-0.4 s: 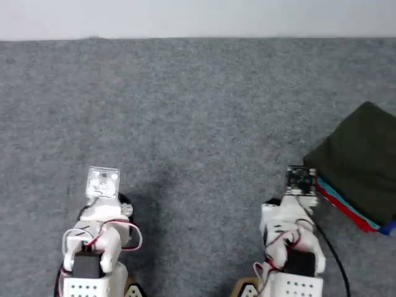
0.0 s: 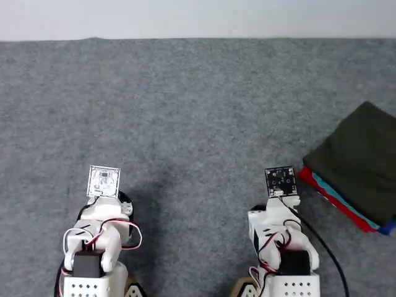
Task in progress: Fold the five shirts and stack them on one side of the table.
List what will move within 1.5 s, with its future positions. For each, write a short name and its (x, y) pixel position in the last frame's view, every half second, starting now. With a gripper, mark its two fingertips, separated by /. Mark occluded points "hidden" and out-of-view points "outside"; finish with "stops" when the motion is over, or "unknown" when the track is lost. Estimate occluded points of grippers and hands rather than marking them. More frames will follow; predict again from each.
right gripper: (272, 238)/(269, 238) (279, 243)/(275, 243) stops

